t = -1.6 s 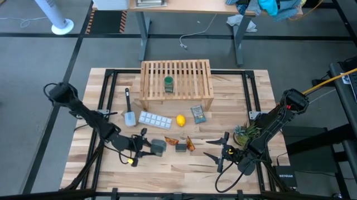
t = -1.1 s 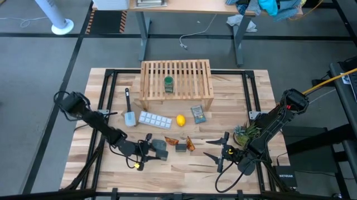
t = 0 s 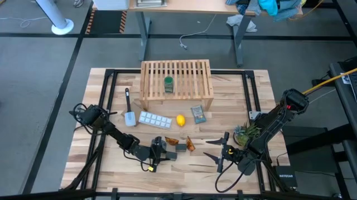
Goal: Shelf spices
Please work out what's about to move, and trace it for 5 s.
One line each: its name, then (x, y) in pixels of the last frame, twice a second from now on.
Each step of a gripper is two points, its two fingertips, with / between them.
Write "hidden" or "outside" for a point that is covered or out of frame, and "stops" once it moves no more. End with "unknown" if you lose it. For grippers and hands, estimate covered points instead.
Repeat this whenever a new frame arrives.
robot's left gripper: (171, 155)/(170, 159) (173, 154)/(172, 162) (178, 156)/(176, 165) (181, 151)/(181, 160) (182, 137)/(184, 146) (165, 106)/(168, 116) (156, 91)/(158, 101) (157, 84)/(158, 92) (163, 84)/(163, 93) stops
robot's right gripper: (203, 152)/(206, 142) (203, 152)/(206, 142) (203, 152)/(206, 142) (203, 152)/(206, 142) (203, 153)/(206, 142) (203, 154)/(206, 143) (203, 154)/(206, 143) (203, 154)/(206, 143) (203, 154)/(206, 143) (203, 153)/(206, 143) (203, 160)/(204, 149)

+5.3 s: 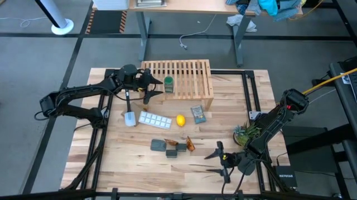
green-lidded spice jar: (168, 84) (168, 84) (168, 84) (168, 84) (168, 84) (168, 84) (168, 84) (158, 92) (151, 116) (152, 140) (156, 152)
robot's left gripper: (163, 84)/(163, 92) (163, 84)/(163, 92) (162, 81)/(162, 90) (164, 80)/(164, 94) (170, 83)/(169, 96) (171, 82)/(171, 93) (170, 84)/(171, 90) (160, 91)/(160, 97) (150, 114)/(152, 121) (153, 139)/(156, 146) (158, 152)/(160, 157)

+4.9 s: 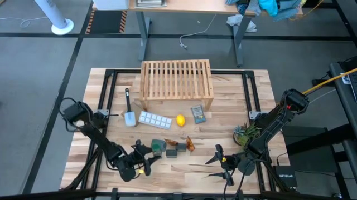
robot's left gripper: (158, 150)/(160, 156) (159, 154)/(161, 160) (159, 152)/(162, 163) (159, 151)/(163, 164) (158, 147)/(161, 162) (135, 118)/(141, 135) (122, 99)/(126, 115) (125, 104)/(129, 118) (129, 113)/(132, 126) (133, 121)/(134, 135) (135, 124)/(135, 138)
robot's right gripper: (208, 175)/(205, 164) (208, 175)/(205, 164) (208, 175)/(205, 164) (208, 175)/(205, 164) (208, 175)/(205, 164) (208, 175)/(205, 164) (208, 174)/(205, 163) (210, 181)/(205, 168) (219, 162)/(212, 150) (216, 151)/(209, 140) (230, 140)/(222, 129)

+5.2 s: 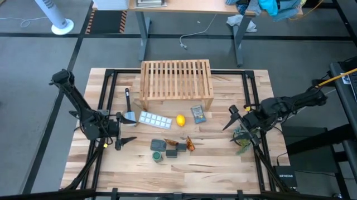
robot's left gripper: (137, 123)/(137, 137) (144, 123)/(143, 137) (148, 120)/(147, 134) (153, 120)/(152, 134) stops
robot's right gripper: (230, 141)/(223, 130) (227, 144)/(221, 134) (224, 139)/(219, 129) (215, 130)/(213, 122) (214, 131)/(212, 123) (205, 134)/(204, 126) (193, 140)/(192, 131) (194, 138)/(194, 129) (204, 128)/(206, 120) (210, 142)/(212, 133) (198, 152)/(201, 144)

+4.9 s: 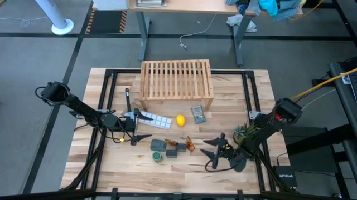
orange spice packet: (190, 144) (190, 144) (190, 144) (190, 144) (193, 139) (193, 116) (190, 91) (190, 82) (193, 83) stops
robot's right gripper: (201, 150)/(204, 142) (192, 156)/(196, 148) (189, 148)/(194, 141) (190, 144)/(190, 144) (194, 141)/(194, 141) (200, 117)/(200, 117) (189, 90)/(190, 90) (191, 81)/(191, 80) (193, 81)/(194, 80) stops

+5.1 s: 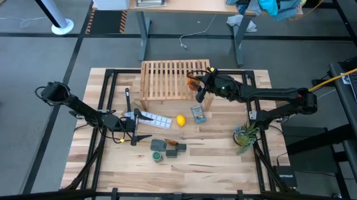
orange spice packet: (171, 142) (171, 142) (171, 142) (171, 142) (171, 142) (171, 141) (172, 136) (179, 121) (192, 98) (205, 75) (211, 71)
robot's right gripper: (191, 83)/(195, 77) (193, 75)/(198, 69) (190, 123)/(191, 115) (185, 142)/(188, 134) (177, 145)/(180, 137) (172, 142)/(175, 135) (173, 135)/(174, 135) (178, 120)/(178, 120) (193, 93)/(193, 93) (212, 74)/(212, 74) (217, 70)/(217, 70)

